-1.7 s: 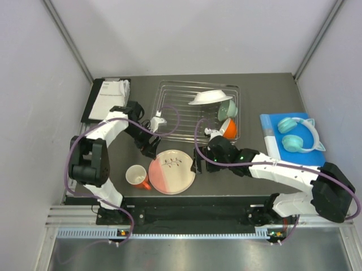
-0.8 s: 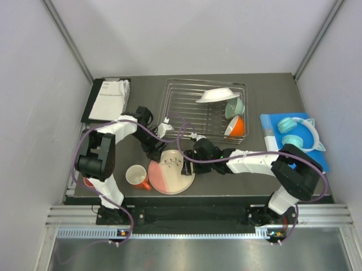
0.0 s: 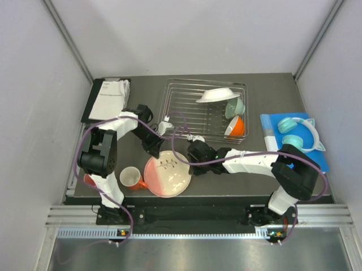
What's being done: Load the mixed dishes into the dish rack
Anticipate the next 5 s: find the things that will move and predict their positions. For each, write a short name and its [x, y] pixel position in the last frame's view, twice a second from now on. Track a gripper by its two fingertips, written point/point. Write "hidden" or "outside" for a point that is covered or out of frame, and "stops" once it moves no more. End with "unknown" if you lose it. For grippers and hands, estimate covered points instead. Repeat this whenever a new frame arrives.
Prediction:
pink and cream plate: [167, 174] [165, 175] [171, 165] [171, 161] [176, 160] [170, 134] hidden hidden hidden hidden hidden
robot's left gripper: [158, 156]/[159, 158] [167, 146]/[171, 154] [167, 148]/[168, 156] [170, 147]/[169, 153] [169, 152]/[169, 153] [166, 141]/[166, 142] [173, 102]/[174, 105] [199, 120]/[199, 123] [208, 109]/[208, 112] [210, 112]/[210, 115] [213, 105]/[212, 119]
robot's right gripper: [190, 172]/[190, 172] [183, 160]/[183, 160] [181, 146]/[181, 146] [177, 139]/[177, 139] [178, 124]/[178, 124] [182, 115]/[183, 115] [262, 83]/[286, 89] [265, 107]/[289, 114] [260, 114]/[283, 121] [257, 120]/[281, 126] [255, 122]/[279, 127]

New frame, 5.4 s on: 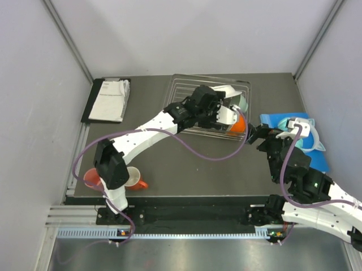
pink and cream plate: hidden [210, 119] [210, 119] [210, 119] [210, 119] [209, 125] [205, 134] [205, 142] [206, 145] stops
wire dish rack: [208, 107] [208, 107] [208, 107] [208, 107] [208, 107] [204, 112] [200, 119] [199, 126] stops
white deep plate: [221, 93] [221, 93] [221, 93] [221, 93] [220, 93] [214, 98] [210, 106] [208, 120] [207, 124] stops
green cup: [238, 105] [238, 105] [238, 105] [238, 105] [238, 105] [233, 107] [230, 114] [231, 120] [231, 121] [231, 121] hidden
orange bowl: [237, 124] [237, 124] [237, 124] [237, 124] [237, 124] [235, 126] [232, 134] [233, 141] stops
robot's left gripper: [212, 96]/[212, 117] [193, 95]/[197, 118] [149, 84]/[164, 95] [153, 97]/[169, 104] [159, 119]/[167, 122] [159, 129]/[164, 131] [155, 138]/[160, 141] [150, 142]/[163, 152] [147, 128]/[160, 139] [135, 133]/[147, 150] [155, 120]/[165, 135]
robot's right gripper: [250, 123]/[274, 127] [245, 123]/[269, 127] [242, 125]/[267, 129] [241, 126]/[265, 129] [242, 127]/[266, 131] [242, 128]/[266, 131] [241, 128]/[265, 132] [240, 129]/[264, 133] [238, 130]/[262, 133] [237, 128]/[261, 131] [224, 123]/[246, 125]

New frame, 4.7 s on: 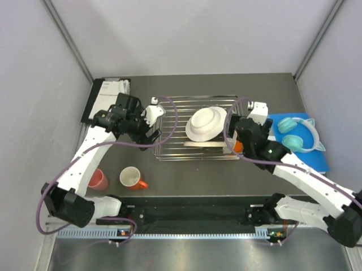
pink and cream plate: [208, 144] [208, 144] [208, 144] [208, 144] [210, 144] [213, 140] [213, 139] [213, 138] [214, 137] stops
wire dish rack: [199, 128] [199, 128] [199, 128] [199, 128] [200, 128] [203, 125] [204, 124] [205, 123] [205, 122] stops
white deep plate: [207, 124] [207, 124] [207, 124] [208, 124] [209, 123] [208, 115] [208, 111] [209, 110] [212, 111] [214, 107] [215, 107]
robot's left gripper: [141, 129]/[152, 145] [164, 118]/[173, 133] [175, 118]/[183, 133] [180, 124]/[187, 140] [183, 122]/[192, 138] [182, 113]/[192, 128] [181, 105]/[193, 120] [184, 100]/[195, 114] [187, 109]/[198, 124] [188, 99]/[199, 114] [189, 101]/[200, 117]
robot's right gripper: [234, 125]/[256, 128] [219, 124]/[239, 127] [222, 112]/[243, 114] [219, 109]/[241, 110] [218, 110]/[240, 111] [217, 110]/[239, 111] [217, 110]/[239, 111] [218, 111]/[240, 112] [230, 116]/[252, 119] [235, 118]/[255, 122] [239, 110]/[259, 116]

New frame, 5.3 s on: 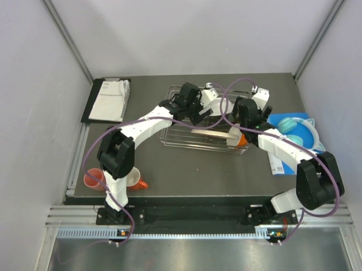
white deep plate: [215, 107] [216, 103] [219, 103] [221, 106] [221, 111] [223, 117] [221, 119] [220, 118] [219, 118] [217, 116] [216, 113]
robot's left gripper: [189, 102]/[200, 117] [191, 96]/[202, 112] [195, 92]/[205, 108] [196, 97]/[207, 113] [198, 102]/[208, 119] [200, 106]/[209, 122] [206, 107]/[216, 124] [201, 103]/[211, 120] [196, 104]/[206, 121] stops
robot's right gripper: [239, 110]/[258, 117] [237, 112]/[256, 119] [243, 120]/[262, 127] [248, 121]/[267, 129] [251, 114]/[270, 124] [254, 107]/[275, 114] [250, 109]/[271, 116] [236, 109]/[257, 113] [222, 121]/[238, 129] [224, 119]/[232, 125] [224, 112]/[224, 112]

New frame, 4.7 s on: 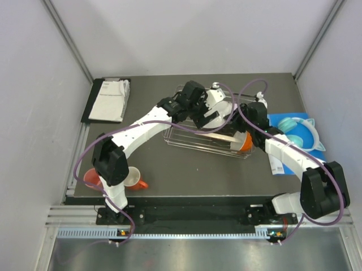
white deep plate: [217, 115] [216, 112] [215, 109] [224, 97] [235, 92] [240, 91] [238, 93] [235, 95] [232, 95] [231, 91] [230, 88]
orange bowl: [241, 140] [241, 137] [242, 137] [242, 137] [242, 137] [242, 137] [241, 137] [241, 137] [241, 136] [243, 134] [245, 131]
robot's left gripper: [196, 103]/[206, 120] [196, 103]/[206, 120] [194, 102]/[205, 118] [156, 103]/[170, 117] [155, 110]/[169, 123] [154, 120]/[167, 133] [162, 133]/[175, 147] [166, 145]/[177, 160] [143, 109]/[159, 122] [146, 123]/[160, 136] [153, 129]/[166, 142]
robot's right gripper: [225, 117]/[230, 121] [224, 110]/[224, 110] [222, 107]/[222, 107] [235, 91]/[235, 92] [244, 93]/[244, 94] [249, 92]/[249, 92] [247, 95]/[247, 95] [242, 96]/[242, 97] [237, 94]/[237, 94] [238, 93]/[238, 93] [239, 88]/[239, 88]

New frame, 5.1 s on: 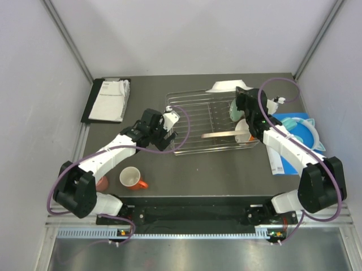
white deep plate: [230, 87] [227, 91] [224, 94] [221, 97] [219, 95] [219, 96] [219, 99] stops
orange mug with white interior: [132, 178] [132, 178] [132, 178] [132, 178] [132, 178] [132, 178] [132, 178] [132, 178] [132, 178] [137, 160] [148, 125]
robot's left gripper: [153, 129]/[166, 143] [153, 129]/[166, 143] [153, 128]/[167, 142] [153, 128]/[167, 142] [153, 129]/[167, 143] [153, 129]/[166, 143] [144, 120]/[158, 135] [110, 131]/[128, 144] [113, 166]/[126, 180] [129, 173]/[129, 173] [138, 116]/[139, 116]
robot's right gripper: [238, 88]/[238, 88] [236, 93]/[236, 93] [233, 95]/[233, 95] [228, 100]/[228, 100] [227, 82]/[226, 95] [227, 82]/[228, 100] [236, 80]/[240, 98] [182, 126]/[202, 121] [201, 130]/[219, 126] [205, 132]/[223, 129] [189, 135]/[204, 128]

